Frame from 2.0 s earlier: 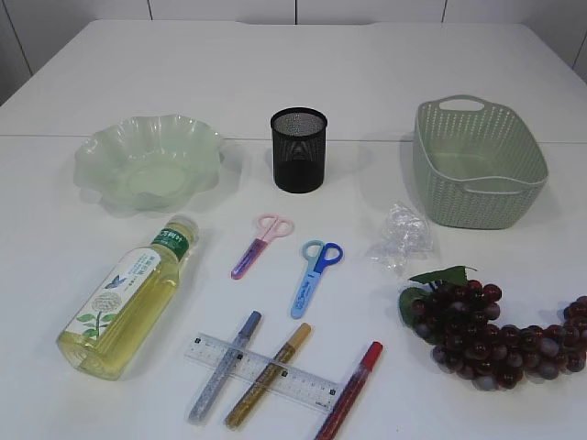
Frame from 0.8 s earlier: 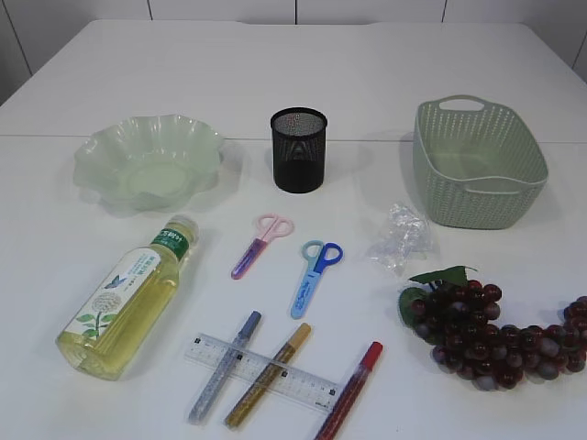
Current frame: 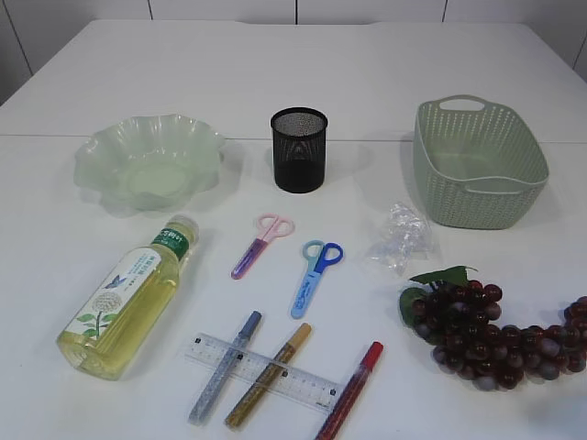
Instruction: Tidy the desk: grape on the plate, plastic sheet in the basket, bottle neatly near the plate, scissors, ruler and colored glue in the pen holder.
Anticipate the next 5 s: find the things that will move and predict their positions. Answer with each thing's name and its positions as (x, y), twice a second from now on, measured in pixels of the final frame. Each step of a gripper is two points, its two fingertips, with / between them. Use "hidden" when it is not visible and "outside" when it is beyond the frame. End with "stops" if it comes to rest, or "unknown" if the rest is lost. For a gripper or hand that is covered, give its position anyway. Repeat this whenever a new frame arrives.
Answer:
robot's right gripper: outside outside outside outside (568, 308)/outside (559, 342)/(559, 289) (545, 369)/(538, 318) (531, 369)/(526, 321) (524, 376)/(520, 329) (522, 378)/(518, 331) (515, 377)/(513, 331)

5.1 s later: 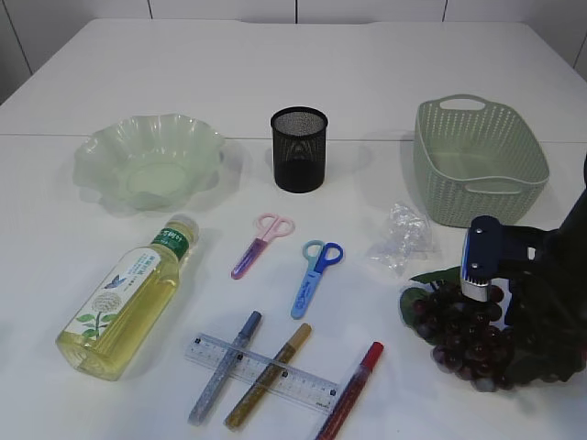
bunch of purple grapes: (495, 334) (492, 329) (491, 330) (492, 330) (484, 287) (470, 248) (456, 210) (433, 161) (388, 81) (373, 48) (364, 22)
crumpled clear plastic sheet: (402, 238) (402, 238) (402, 238) (403, 237) (406, 233) (406, 223) (406, 213) (405, 205) stops
robot's left gripper: outside outside outside outside outside outside outside outside (39, 119)/(58, 114) (141, 71)/(158, 61) (281, 18)/(313, 14)
robot's right gripper: (515, 377)/(513, 331) (512, 361)/(511, 340) (509, 352)/(515, 344) (513, 353)/(522, 349) (486, 262)/(497, 260) (501, 215)/(514, 214) (480, 186)/(493, 188) (437, 128)/(449, 135) (408, 4)/(417, 17) outside outside

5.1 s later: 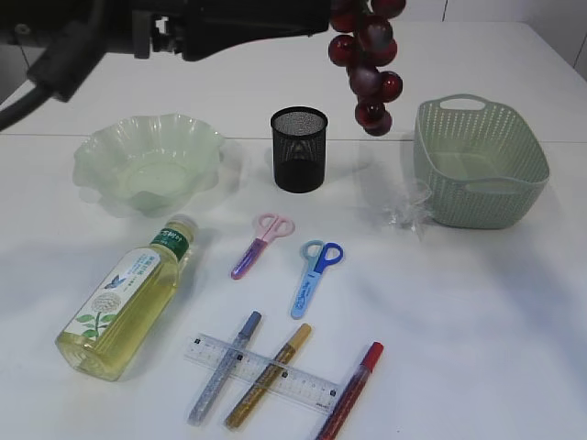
bunch of purple grapes: (362, 18) (340, 11) (341, 8) (351, 5) (351, 7) (350, 8) (349, 9) (355, 38) (341, 70) (279, 99) (200, 133)
robot's left gripper: (294, 11)/(327, 6) outside outside outside outside outside outside outside outside (324, 67)/(328, 67) (225, 121)/(229, 123)

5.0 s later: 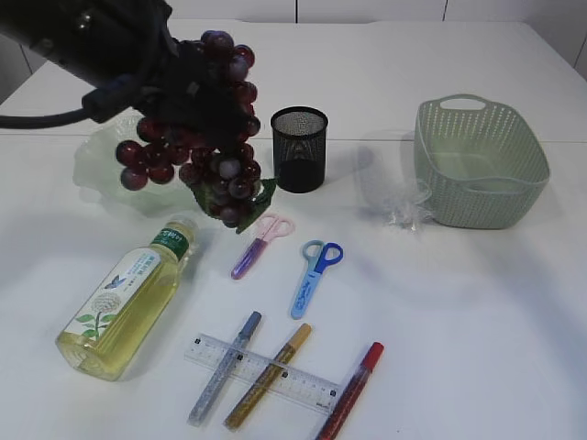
bunch of purple grapes: (200, 133) (106, 98) (75, 53) (105, 88) (136, 123) (142, 140) (137, 146) (134, 149) (135, 148) (138, 147) (140, 147)
robot's left gripper: (225, 121)/(229, 123) (109, 85)/(115, 88) (66, 27)/(73, 29) (113, 74)/(119, 75) (142, 107)/(147, 108) (147, 135)/(152, 135) (146, 134)/(169, 136) (125, 137)/(159, 139) (136, 127)/(167, 130) (130, 153)/(161, 154) (136, 138)/(168, 138)
robot's right gripper: outside (371, 4)/(398, 23) (404, 68)/(436, 79) (408, 71)/(440, 79) (417, 78)/(450, 83) stops

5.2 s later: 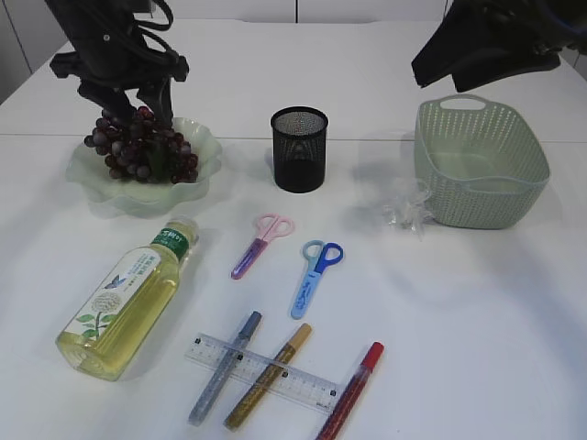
robot's left gripper: (131, 115)/(164, 117) (137, 56)/(171, 53) (144, 70)/(180, 70) (143, 66)/(180, 66) stops
robot's right gripper: (419, 76)/(452, 82) (435, 98)/(469, 100) (477, 128)/(507, 114) (475, 131)/(495, 107) (432, 160)/(437, 128) (394, 168)/(396, 140) (402, 186)/(401, 158) (404, 190)/(402, 162) (403, 208)/(401, 181) stops

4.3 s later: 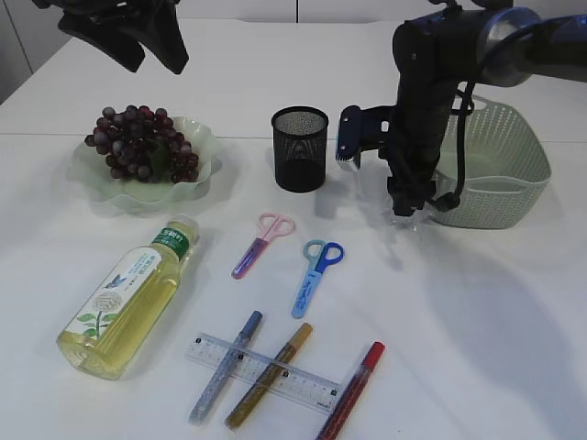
crumpled clear plastic sheet: (406, 212) (406, 212) (406, 212) (406, 213) (401, 204) (393, 157) (440, 110) (504, 97) (504, 96) (478, 176) (477, 181)
robot's right gripper: (404, 211)/(401, 185) (403, 211)/(401, 184) (402, 210)/(400, 185) (404, 202)/(404, 201) (395, 191)/(395, 190) (389, 139)/(389, 138) (442, 81)/(443, 80) (532, 68)/(533, 68) (511, 74)/(512, 73) (484, 78)/(521, 72) (482, 80)/(524, 74)

